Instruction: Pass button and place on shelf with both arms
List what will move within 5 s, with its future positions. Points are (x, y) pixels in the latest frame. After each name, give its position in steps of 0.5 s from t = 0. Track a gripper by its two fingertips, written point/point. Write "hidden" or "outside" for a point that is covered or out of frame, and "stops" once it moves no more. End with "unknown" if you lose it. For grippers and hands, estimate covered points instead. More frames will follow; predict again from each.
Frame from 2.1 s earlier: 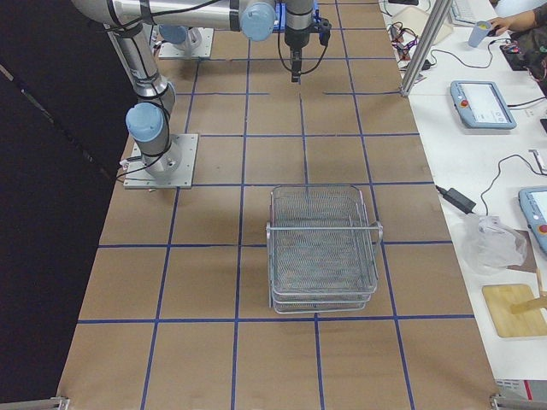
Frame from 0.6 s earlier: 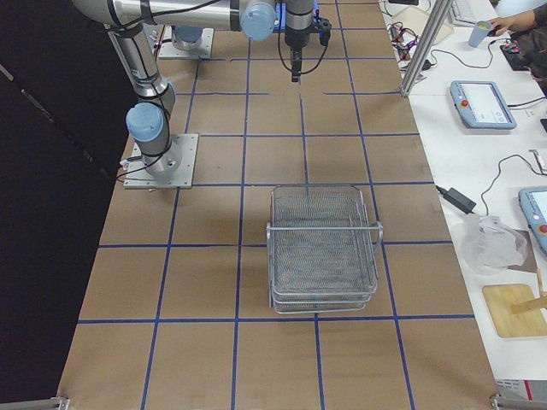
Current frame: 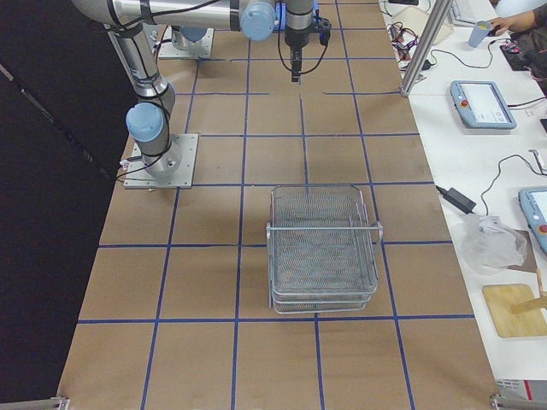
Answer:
robot's left gripper: outside (310, 4)/(294, 6) (309, 11)/(293, 12) (307, 14)/(292, 14) (305, 16)/(293, 16) (304, 13)/(297, 13) (308, 13)/(301, 12) (312, 25)/(304, 25) (315, 38)/(306, 38) (314, 41)/(304, 41) (307, 37)/(296, 38)
robot's right gripper: (294, 64)/(294, 82) (294, 64)/(294, 82) (294, 64)/(294, 82) (294, 64)/(295, 82) (294, 64)/(295, 82) (294, 64)/(295, 82) (295, 64)/(296, 82) (303, 61)/(303, 81) (299, 52)/(306, 72) (286, 33)/(305, 49) (282, 31)/(308, 36)

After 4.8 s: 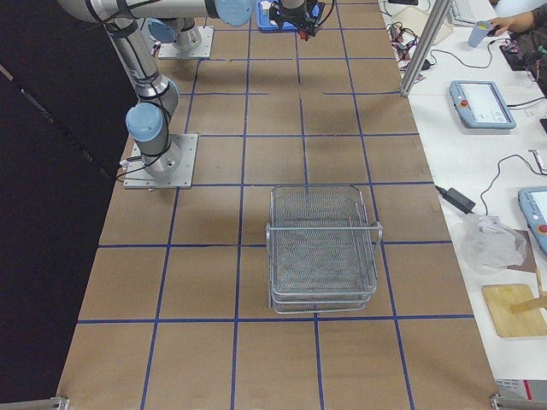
red push button: (303, 34) hidden hidden hidden hidden hidden hidden hidden hidden hidden (285, 16)
robot's left gripper: (310, 38)/(300, 38) (301, 35)/(290, 35) (296, 27)/(285, 27) (294, 23)/(283, 23) stops
robot's right gripper: (283, 30)/(307, 39) (279, 28)/(305, 29) (278, 23)/(304, 24) (275, 17)/(302, 20) (272, 15)/(298, 18) (269, 16)/(295, 19) (269, 17)/(295, 20) (267, 16)/(293, 19) (268, 13)/(294, 16) (274, 14)/(290, 15) (281, 13)/(292, 13)

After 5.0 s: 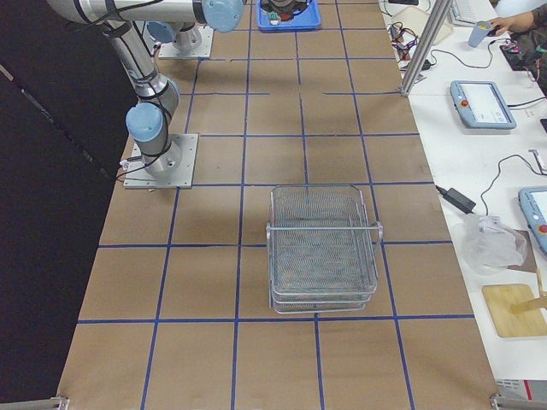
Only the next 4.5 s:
red push button: (285, 15) (289, 24) (293, 33) (304, 83) (318, 147) (328, 200) (321, 204) stops
robot's left gripper: (292, 21)/(281, 21) (298, 14)/(276, 16) (301, 11)/(277, 14) (296, 11)/(276, 15) outside outside outside outside outside outside
robot's right gripper: (280, 13)/(292, 13) (281, 13)/(293, 13) (285, 22)/(297, 22) (305, 92)/(317, 94) (325, 170)/(339, 172) (320, 200)/(334, 203) (312, 201)/(327, 205) (303, 182)/(329, 191) (304, 109)/(328, 122) (295, 46)/(311, 61)

